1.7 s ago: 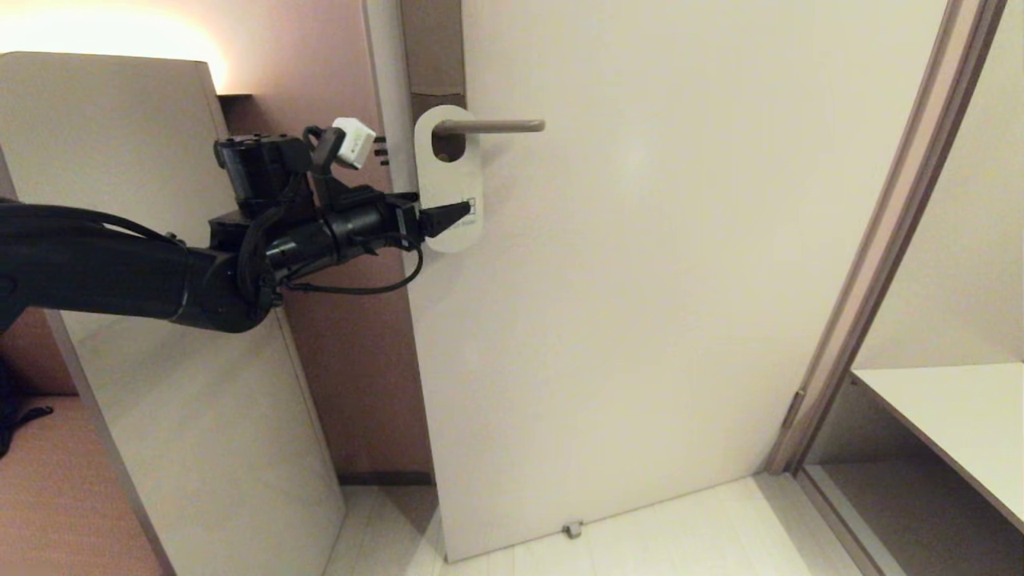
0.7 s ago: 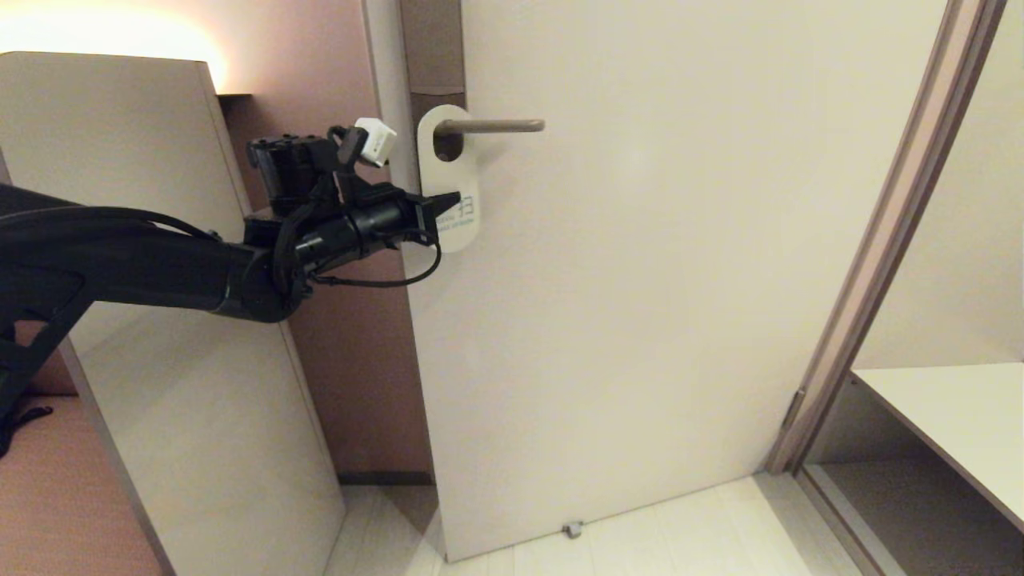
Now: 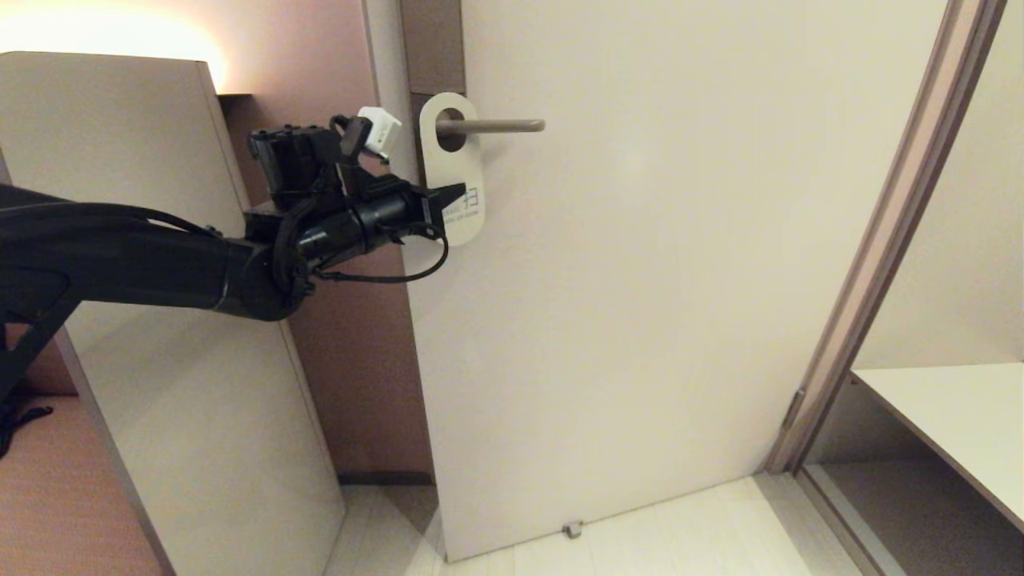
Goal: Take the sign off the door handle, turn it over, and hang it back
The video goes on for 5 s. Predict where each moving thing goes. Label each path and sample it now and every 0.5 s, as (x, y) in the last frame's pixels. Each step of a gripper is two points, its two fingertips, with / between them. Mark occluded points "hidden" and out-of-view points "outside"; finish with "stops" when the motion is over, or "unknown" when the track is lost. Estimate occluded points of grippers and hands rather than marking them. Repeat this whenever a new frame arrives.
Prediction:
white door hanger sign: (453, 168) (470, 165) (484, 163) (488, 168) (491, 176) (491, 174) (497, 179) (498, 176) (494, 173) (497, 171) (507, 168)
robot's left gripper: (461, 191)/(462, 192) (470, 185)/(472, 185) (499, 182)/(501, 182) (499, 183)/(501, 183) (506, 192)/(508, 192) (507, 187)/(509, 188) (516, 190)/(518, 190) (510, 191)/(512, 192) (492, 199)/(494, 200) (497, 187)/(499, 188) (507, 191)/(508, 191)

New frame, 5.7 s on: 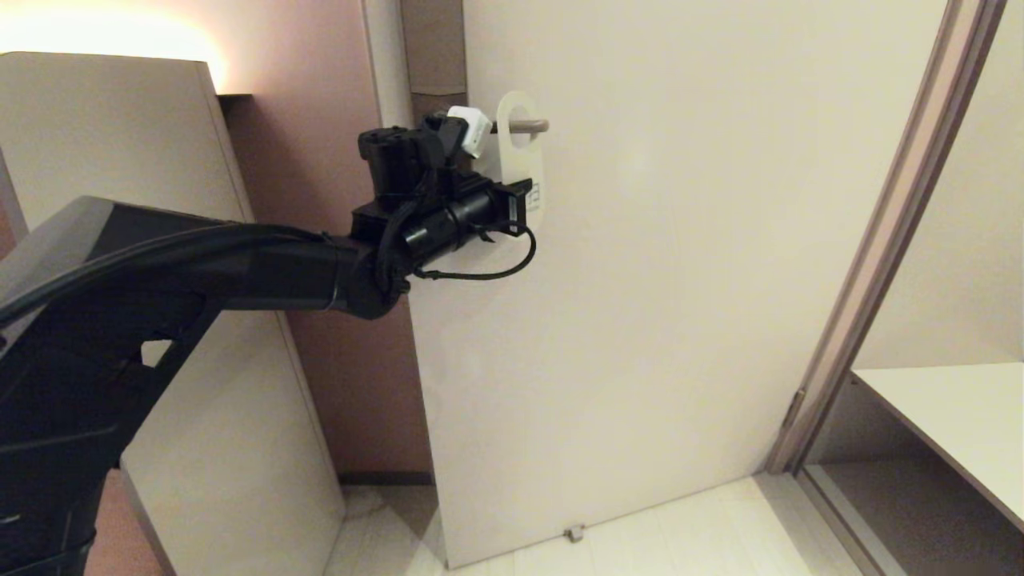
white door hanger sign: (520, 163) (525, 171) (542, 165) (565, 165) (591, 166) (619, 181) (650, 206) (682, 236) (713, 262) (669, 258) (668, 273)
robot's left gripper: (527, 185)/(529, 186) (529, 192)/(531, 193) (547, 188)/(549, 188) (560, 192)/(562, 193) (594, 189)/(596, 189) (618, 221)/(620, 222) (654, 247)/(658, 249) (689, 312)/(693, 316) (694, 347)/(697, 350) (659, 315)/(661, 317) (659, 315)/(661, 317)

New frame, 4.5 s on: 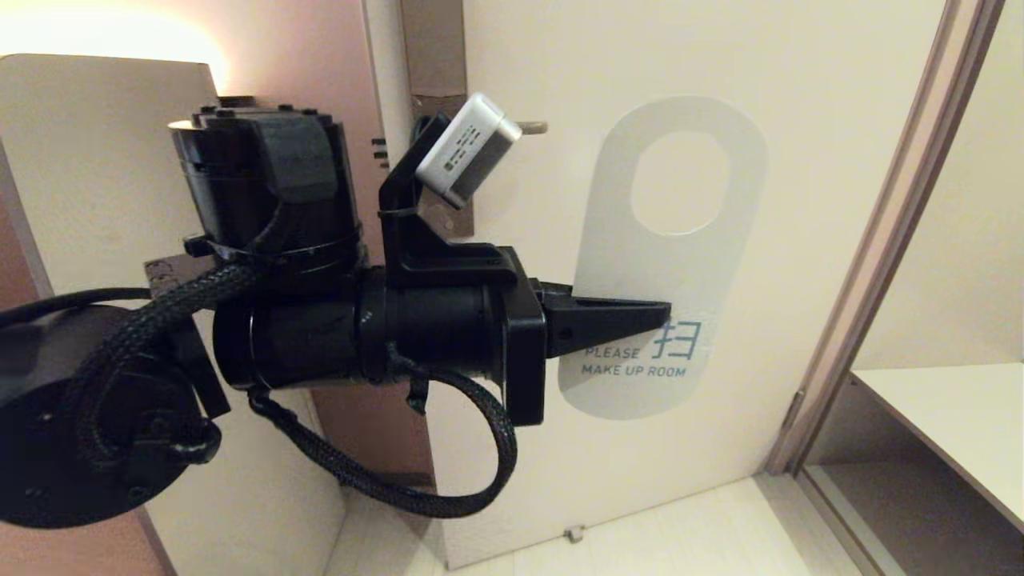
white door hanger sign: (666, 258) (669, 274) (672, 294) (688, 297) (716, 299) (755, 300) (782, 305) (788, 309) stops
robot's left gripper: (656, 315)/(658, 317) (661, 317)/(663, 319) (666, 332)/(668, 334) (682, 332)/(684, 334) (704, 329)/(706, 330) (736, 341)/(738, 343) (782, 337)/(784, 339) (780, 346)/(783, 347) stops
robot's right gripper: outside outside (926, 470)/(964, 421) (871, 474)/(901, 404) (807, 438)/(828, 364) (745, 429)/(764, 347) (739, 436)/(753, 351) (737, 436)/(752, 351) (739, 418)/(748, 363) (744, 390)/(745, 386) (744, 390)/(745, 388)

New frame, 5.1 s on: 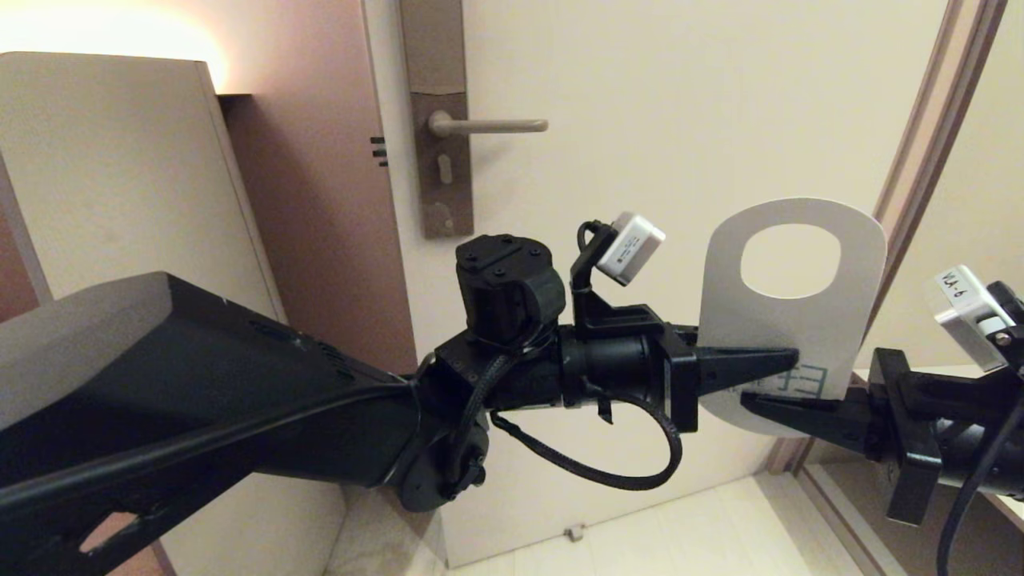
robot's left gripper: (765, 348)/(787, 363) (732, 337)/(793, 377) (652, 328)/(713, 369) (547, 310)/(599, 348) (434, 322)/(459, 350) (347, 354)/(348, 355) (194, 411)/(196, 411) (129, 471)/(131, 472) outside outside outside

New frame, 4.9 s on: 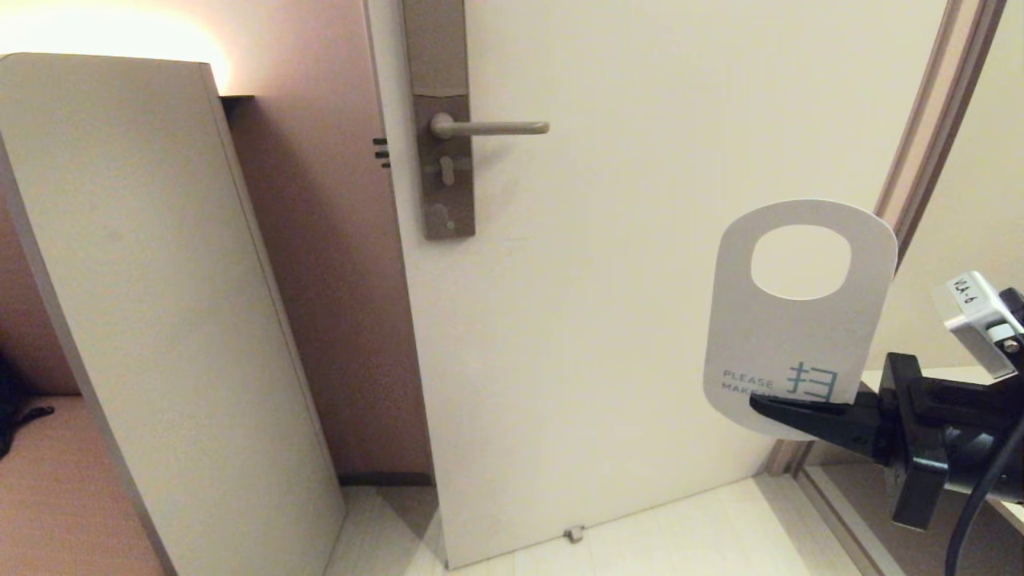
white door hanger sign: (798, 318) (797, 309) (786, 281) (761, 222) (735, 164) (698, 121) (634, 124) (597, 146) (592, 160) (575, 157) (560, 164)
robot's right gripper: (753, 395)/(753, 393) (752, 393)/(753, 390) (746, 355)/(747, 353) (736, 298)/(737, 296) (702, 242)/(703, 241) (671, 186)/(672, 185) (617, 177)/(619, 177) (583, 193)/(585, 192) (583, 204)/(585, 204) (563, 198)/(565, 197) (550, 209)/(552, 209)

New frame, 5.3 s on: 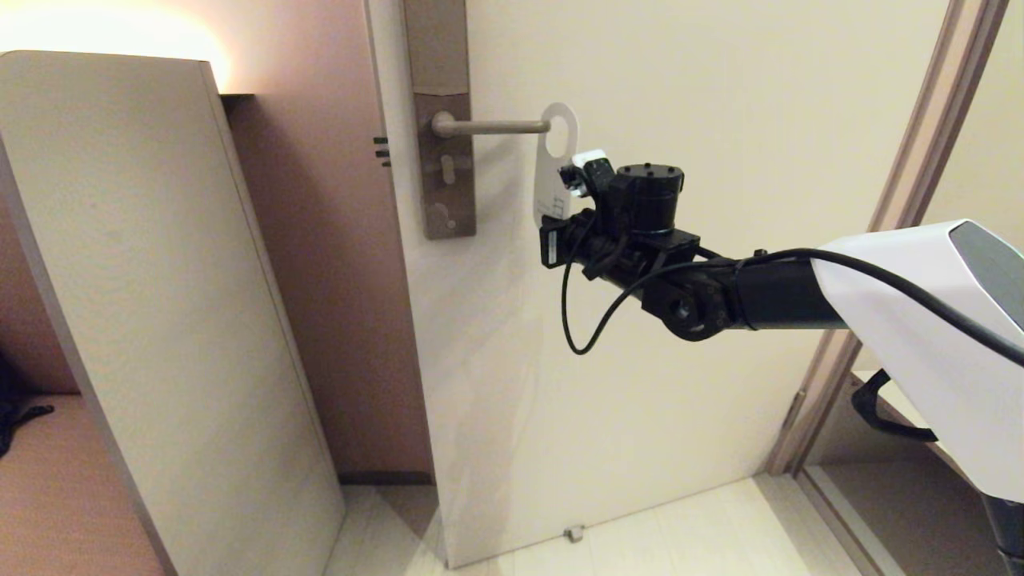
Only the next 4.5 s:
white door hanger sign: (555, 171) (543, 160) (525, 162) (503, 170) (498, 174) stops
robot's right gripper: (547, 213)/(548, 213) (541, 203)/(543, 202) (520, 208)/(522, 207) (499, 217)/(500, 216) (494, 217)/(496, 216) (482, 231)/(514, 218) (493, 246)/(546, 225) (522, 230)/(583, 208) (528, 225)/(592, 202) (545, 218)/(586, 204)

